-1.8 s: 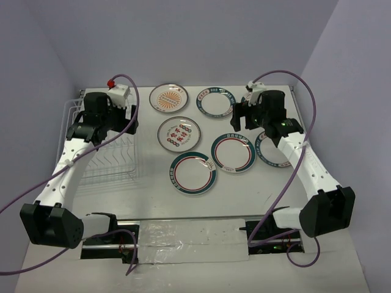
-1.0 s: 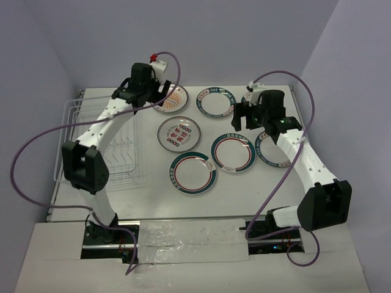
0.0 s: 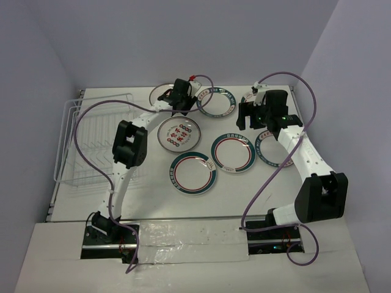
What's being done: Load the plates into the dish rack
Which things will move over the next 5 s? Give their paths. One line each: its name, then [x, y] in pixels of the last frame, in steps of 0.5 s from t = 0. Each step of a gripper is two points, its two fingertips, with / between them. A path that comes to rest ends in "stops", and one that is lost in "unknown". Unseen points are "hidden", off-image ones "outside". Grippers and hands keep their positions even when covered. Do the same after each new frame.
orange sunburst plate: [169, 98] [167, 98] [166, 97] [146, 80] [96, 75] [73, 131] [70, 142] [67, 147] [65, 150] [63, 152] [61, 153]
robot's left gripper: [176, 102]/[185, 109] [177, 104]/[184, 108] [180, 102]/[180, 102] [175, 83]/[175, 83] [99, 71]/[99, 71] [70, 123]/[70, 123] [63, 130]/[63, 130] [62, 133]/[62, 133] [60, 135]/[60, 135] [56, 139]/[60, 137] [37, 142]/[57, 136]
robot's right gripper: [238, 123]/[257, 120] [237, 124]/[256, 121] [237, 123]/[256, 120] [236, 121]/[255, 118] [234, 119]/[252, 115] [227, 116]/[244, 110] [224, 117]/[241, 111] [225, 120]/[242, 113] stops

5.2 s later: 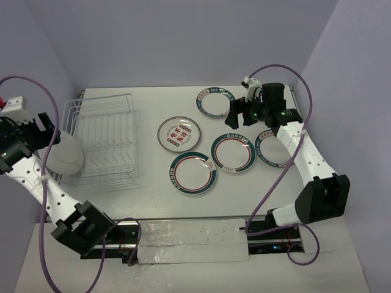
white plate with red characters: [179, 134] [179, 134] [179, 134] [179, 134] [180, 132] [177, 124] [146, 101] [95, 102] [79, 127] [74, 136] [69, 142]
robot's left gripper: [35, 135]/[59, 130] [102, 104]/[124, 115] [155, 139]/[159, 153] [164, 143]/[163, 157] [174, 141]/[171, 150] [171, 143]/[171, 143] [163, 91]/[163, 91] [96, 107]/[96, 107] [79, 131]/[79, 131] [74, 132]/[74, 132] [65, 139]/[65, 139]
robot's right gripper: [225, 122]/[242, 115] [226, 121]/[243, 115] [234, 118]/[252, 114] [235, 121]/[253, 118] [237, 120]/[255, 117] [238, 119]/[256, 116] [236, 118]/[254, 115] [233, 118]/[250, 114] [229, 119]/[245, 116] stops

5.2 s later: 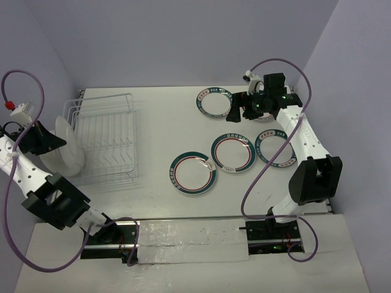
white plate with red characters: [67, 144] [70, 149] [69, 152] stops
green-rimmed plate with red ring: [193, 173] [193, 173] [193, 173] [193, 173] [193, 172] [195, 167] [192, 169] [192, 169] [192, 169] [192, 165] [191, 154]
robot's left gripper: [65, 141]/[65, 141] [67, 145]/[68, 144] [55, 146]/[71, 142] [34, 114]/[64, 117] [85, 115]/[106, 124] [100, 123]/[119, 131] [104, 124]/[123, 132] [105, 123]/[124, 132] [107, 125]/[125, 133] [114, 127]/[131, 135] [151, 133]/[163, 153]
robot's right gripper: [227, 119]/[242, 115] [226, 119]/[241, 116] [226, 118]/[242, 114] [227, 117]/[243, 114] [202, 150]/[210, 139] [196, 164]/[202, 155] [195, 161]/[201, 151] [195, 155]/[202, 144] [197, 154]/[201, 147] [197, 157]/[197, 157] [205, 139]/[205, 139]

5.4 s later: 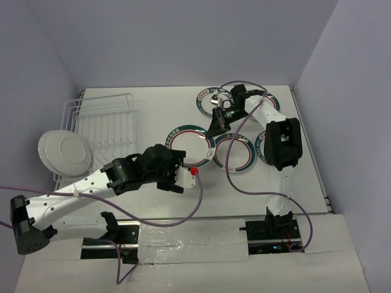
green-rimmed plate with red ring: [190, 146] [191, 150] [178, 144] [122, 106] [84, 118] [70, 132] [72, 144] [74, 151] stops
robot's left gripper: [177, 155]/[176, 177] [186, 161]/[183, 172] [182, 157]/[182, 158] [122, 115]/[123, 115] [85, 118]/[85, 118] [68, 129]/[68, 128] [70, 140]/[70, 140] [66, 144]/[74, 141] [46, 115]/[71, 117] [75, 101]/[99, 110] [92, 107]/[114, 118]
robot's right gripper: [206, 137]/[206, 137] [204, 143]/[204, 143] [199, 139]/[205, 144] [208, 119]/[214, 120] [207, 125]/[214, 125] [207, 129]/[213, 129] [207, 130]/[213, 130] [207, 131]/[214, 131] [221, 145]/[233, 138] [236, 142]/[249, 133] [238, 138]/[248, 132]

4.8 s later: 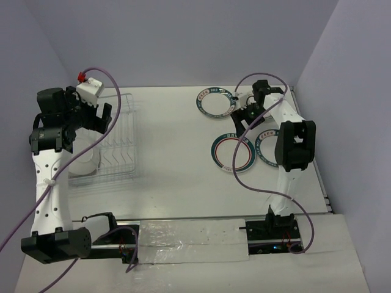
green-rimmed plate with red ring: [233, 153] [233, 153] [227, 154] [213, 150] [194, 141] [189, 142] [155, 123] [97, 114] [77, 134] [82, 144] [82, 150]
robot's left gripper: [89, 107]/[111, 118] [94, 106]/[116, 117] [95, 107]/[118, 118] [141, 119]/[155, 139] [187, 150]/[186, 173] [189, 160]/[189, 160] [161, 132]/[161, 132] [88, 114]/[88, 114] [74, 129]/[74, 129] [79, 139]/[79, 139] [65, 138]/[79, 133]
robot's right gripper: [238, 137]/[250, 129] [238, 140]/[245, 136] [237, 143]/[238, 142] [228, 137]/[228, 137] [209, 131]/[209, 131] [208, 136]/[208, 136] [205, 125]/[211, 127] [210, 122]/[218, 124] [210, 127]/[218, 128] stops

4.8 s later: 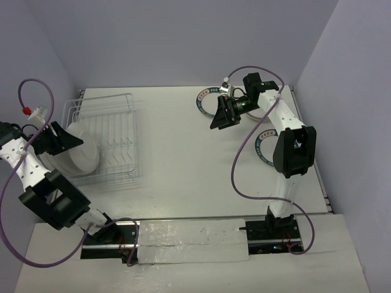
plate with green lettered rim: [277, 148] [277, 148] [277, 148] [277, 148] [277, 148] [271, 147] [231, 138] [197, 160] [188, 169] [185, 172] [156, 146]
robot's left gripper: [76, 143]/[83, 140] [41, 107]/[67, 108] [92, 105]/[114, 117] [99, 108]/[121, 119] [96, 106]/[119, 117] [99, 105]/[122, 117] [133, 118]/[145, 137] [169, 147]/[168, 169] [183, 169]/[180, 183] [182, 175]/[182, 175] [119, 125]/[120, 125]
robot's right gripper: [210, 128]/[218, 128] [215, 128]/[227, 126] [250, 132]/[266, 129] [255, 168]/[270, 154] [259, 159]/[269, 148] [263, 155]/[263, 155] [238, 145]/[238, 145] [214, 169]/[214, 169] [204, 173]/[204, 172] [204, 177]/[199, 153] [212, 136]/[221, 119]

